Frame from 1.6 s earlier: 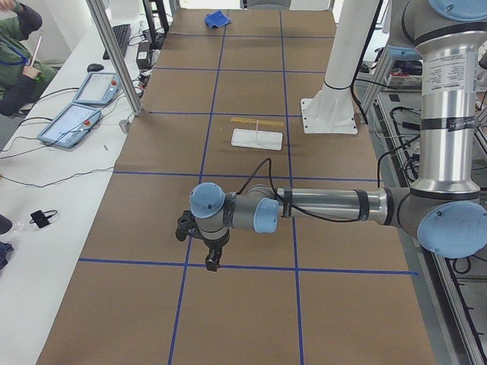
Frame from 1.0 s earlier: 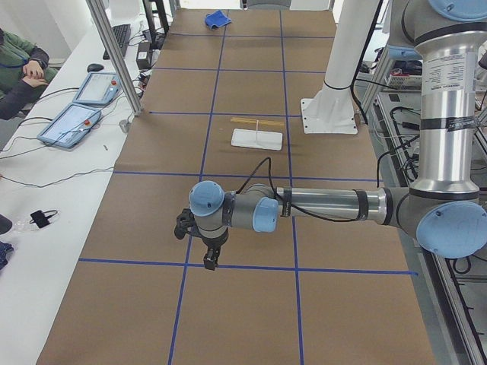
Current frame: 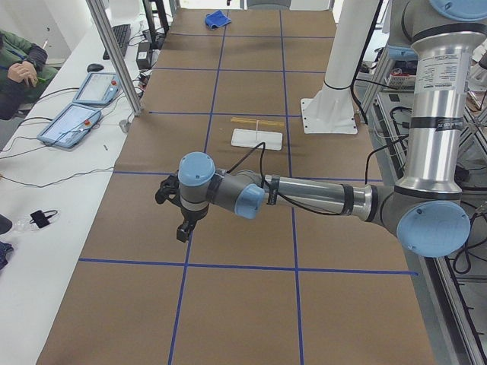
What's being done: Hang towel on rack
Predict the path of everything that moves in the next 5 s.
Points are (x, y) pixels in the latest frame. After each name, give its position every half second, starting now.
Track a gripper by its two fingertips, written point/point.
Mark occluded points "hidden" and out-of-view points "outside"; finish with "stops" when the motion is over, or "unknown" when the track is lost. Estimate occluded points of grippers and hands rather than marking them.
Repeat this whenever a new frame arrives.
blue towel: (217, 20) (217, 20) (217, 20) (217, 20) (217, 20) (216, 20) (216, 21) (211, 22) (207, 26) (203, 32) (202, 38)
robot's left gripper: (186, 236)/(200, 214) (171, 218)/(190, 200) (172, 217)/(191, 199) (172, 219)/(191, 201) (172, 221)/(191, 202) (172, 221)/(191, 202) (172, 221)/(191, 202) (171, 220)/(191, 201) (168, 211)/(188, 194) (162, 181)/(181, 165) (183, 135)/(193, 115)
robot's right gripper: (230, 9)/(227, 0) (227, 11)/(223, 2) (221, 23)/(217, 14) (217, 29)/(213, 19) (217, 32)/(213, 22) (216, 31)/(213, 25) (214, 28)/(214, 28) (209, 23)/(209, 23) (205, 17)/(205, 17) (200, 16)/(200, 15) (200, 25)/(200, 25)

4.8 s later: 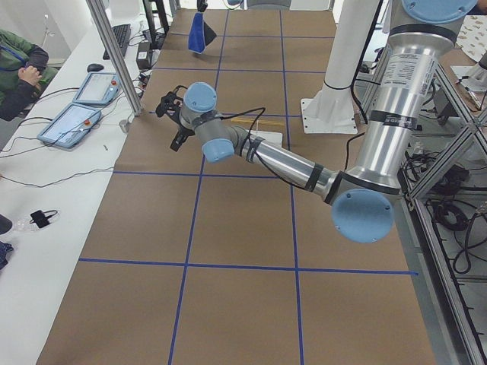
blue towel: (200, 35) (206, 44) (212, 53) (219, 61) (229, 69) (238, 76) (237, 74) (236, 73) (235, 71) (234, 69) (232, 67)
robot's left gripper: (174, 151)/(189, 133) (197, 112)/(200, 90) (216, 89)/(212, 69) (224, 81)/(219, 62) (230, 78)/(225, 59) (232, 76)/(227, 61) (232, 77)/(227, 63) (233, 79)/(227, 62) (235, 80)/(226, 63) (236, 76)/(226, 61) (234, 69)/(229, 62)
robot's right gripper: (200, 21)/(200, 20) (201, 31)/(201, 31) (212, 38)/(212, 38) (223, 47)/(223, 47) (236, 54)/(236, 54) (240, 57)/(240, 57) (240, 57)/(240, 57) (239, 55)/(239, 55) (235, 52)/(235, 52) stops

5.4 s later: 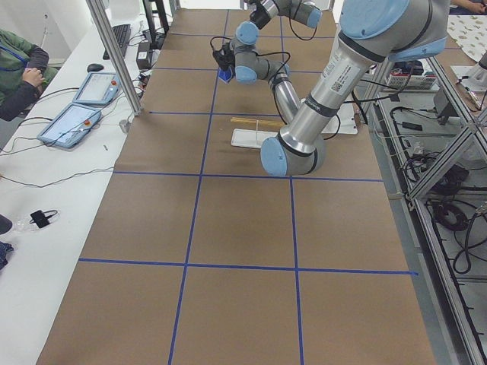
blue towel: (231, 66) (225, 72) (220, 78) (227, 93) (238, 109) (242, 120) (242, 125) stops
robot's left gripper: (229, 65)/(229, 64) (223, 65)/(223, 64) (216, 72)/(216, 71) (229, 82)/(228, 81) (237, 102)/(237, 101) (241, 118)/(241, 117) (236, 125)/(240, 119) (215, 143)/(225, 128) (181, 163)/(196, 150) (165, 208)/(180, 191) (168, 252)/(183, 229)
robot's right gripper: (234, 48)/(234, 48) (240, 51)/(238, 49) (243, 56)/(239, 52) (225, 49)/(224, 41) (215, 37)/(211, 28) (215, 24)/(210, 16) (216, 21)/(212, 14) (222, 17)/(219, 10) (231, 16)/(229, 9) (234, 15)/(232, 7) (236, 10)/(236, 3)

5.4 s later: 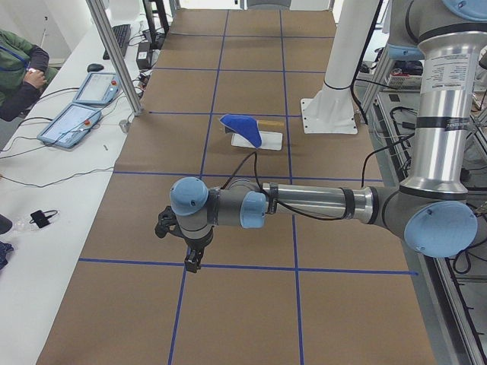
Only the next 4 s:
robot's left gripper: (196, 266)/(207, 239) (202, 266)/(213, 240) (205, 268)/(215, 242) (207, 270)/(217, 243) stops

